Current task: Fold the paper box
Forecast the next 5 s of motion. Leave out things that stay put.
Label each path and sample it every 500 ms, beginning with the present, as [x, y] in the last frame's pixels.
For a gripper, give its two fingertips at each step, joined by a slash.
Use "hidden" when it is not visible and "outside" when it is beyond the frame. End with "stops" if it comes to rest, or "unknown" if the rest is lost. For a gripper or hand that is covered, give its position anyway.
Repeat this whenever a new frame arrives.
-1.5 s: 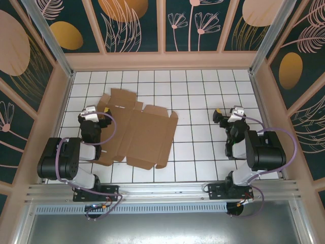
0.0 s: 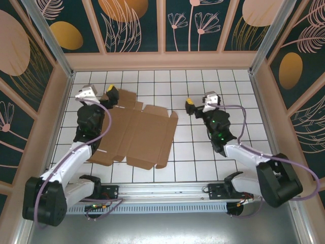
brown cardboard box: [131, 131] [131, 129] [131, 127] [137, 124] [153, 119] [154, 115] [154, 113] [164, 112] [166, 116] [163, 120] [155, 120]
robot's left gripper: [93, 89]/[111, 85] [116, 117]/[125, 112] [122, 135]/[122, 135] [128, 126]/[128, 126] [145, 115]/[145, 115] [145, 116]/[145, 116] [153, 125]/[153, 125] [150, 114]/[150, 114] [146, 115]/[146, 115] [150, 119]/[150, 119] [138, 112]/[143, 110]
robot's right gripper: [190, 98]/[208, 94] [173, 103]/[185, 102] [155, 122]/[155, 122] [165, 125]/[165, 125] [171, 143]/[172, 143] [169, 107]/[169, 107] [169, 111]/[169, 111] [172, 126]/[172, 126] [175, 120]/[177, 120] [185, 128]/[187, 128] [172, 121]/[183, 121]

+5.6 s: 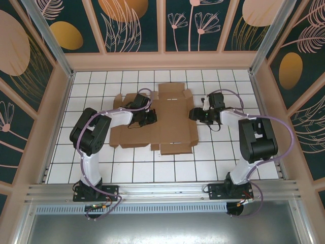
brown cardboard box: [155, 120] [155, 119] [154, 119] [155, 120] [155, 121] [156, 121] [156, 121] [155, 121] [165, 108] [164, 112] [161, 118]
robot's left gripper: [155, 120]/[155, 120] [156, 119]/[156, 119] [156, 119]/[157, 119] [156, 120]/[156, 120] [156, 121]/[156, 121] [157, 121]/[157, 121] [156, 121]/[156, 121] [157, 121]/[157, 121] [150, 115]/[151, 114] [142, 122]/[142, 122] [142, 125]/[142, 125]
robot's right gripper: [190, 116]/[199, 118] [190, 116]/[191, 116] [186, 118]/[189, 117] [193, 118]/[200, 119] [190, 121]/[193, 122] [189, 119]/[190, 121] [188, 119]/[189, 120] [185, 124]/[185, 125] [191, 108]/[191, 108] [189, 110]/[189, 110] [177, 110]/[184, 109]

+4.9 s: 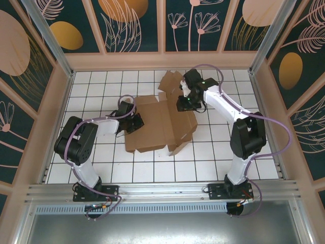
brown cardboard box: [162, 117] [156, 122] [156, 125] [161, 122] [159, 124] [153, 125] [153, 126] stops
robot's left gripper: [142, 124]/[142, 124] [145, 126]/[145, 126] [145, 127]/[146, 127] [144, 126]/[144, 126] [144, 130]/[144, 130] [141, 125]/[141, 125] [133, 128]/[133, 128] [137, 129]/[137, 129] [145, 132]/[145, 132] [147, 130]/[148, 130] [148, 129]/[148, 129]
robot's right gripper: [179, 110]/[184, 110] [157, 113]/[167, 112] [150, 116]/[161, 115] [179, 104]/[183, 103] [181, 105]/[181, 105] [179, 99]/[189, 96] [177, 121]/[177, 121] [176, 114]/[176, 113] [178, 112]/[180, 112] [180, 83]/[191, 81] [180, 93]/[190, 92]

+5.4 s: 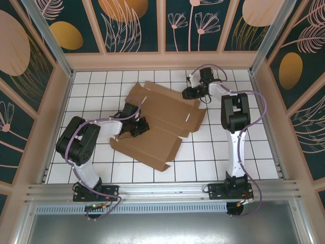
brown cardboard box: [156, 125] [155, 117] [153, 107] [152, 98] [154, 94] [153, 96] [155, 101] [153, 103] [154, 105] [154, 106] [154, 108]
robot's left gripper: [148, 129]/[148, 129] [147, 128]/[147, 128] [139, 106]/[145, 100] [133, 88]/[139, 80] [138, 79]/[145, 69] [142, 70]/[149, 62] [145, 70]/[146, 68] [145, 74]/[145, 74] [139, 78]/[139, 78] [135, 81]/[135, 81] [136, 85]/[136, 85]
robot's right gripper: [182, 96]/[185, 96] [181, 98]/[181, 98] [185, 82]/[185, 82] [176, 81]/[176, 81] [176, 77]/[176, 77] [172, 79]/[172, 79] [170, 81]/[170, 81] [157, 85]/[160, 81] [151, 122]/[151, 122] [159, 123]/[159, 123] [163, 121]/[171, 119]

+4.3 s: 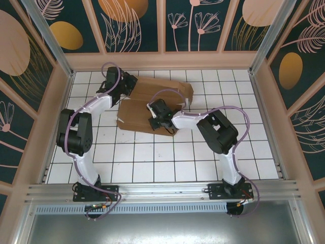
robot's right gripper: [154, 121]/[154, 121] [163, 126]/[166, 125] [172, 90]/[181, 89] [175, 87]/[184, 90] [174, 86]/[180, 90] [180, 87]/[186, 92] [179, 103]/[180, 104] [177, 102]/[180, 103] [186, 98]/[191, 101] [180, 96]/[184, 100] [175, 97]/[178, 100]

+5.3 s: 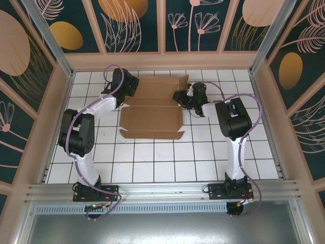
brown cardboard box: [153, 106] [154, 107] [155, 108] [154, 113] [153, 119] [154, 118] [154, 117] [150, 116] stops
robot's left gripper: [137, 81]/[137, 81] [137, 81]/[137, 81] [138, 81]/[138, 81] [140, 83]/[140, 83] [140, 85]/[140, 85] [144, 83]/[144, 83] [145, 83]/[145, 83] [145, 81]/[145, 81] [145, 81]/[145, 81] [145, 82]/[145, 82] [141, 82]/[141, 82]
robot's right gripper: [172, 96]/[176, 99] [190, 94]/[193, 95] [199, 85]/[204, 85] [185, 94]/[189, 92] [192, 93]/[199, 90] [203, 90]/[209, 90] [200, 97]/[205, 95] [188, 108]/[194, 104] [184, 109]/[189, 105] [180, 107]/[186, 103] [175, 102]/[183, 97]

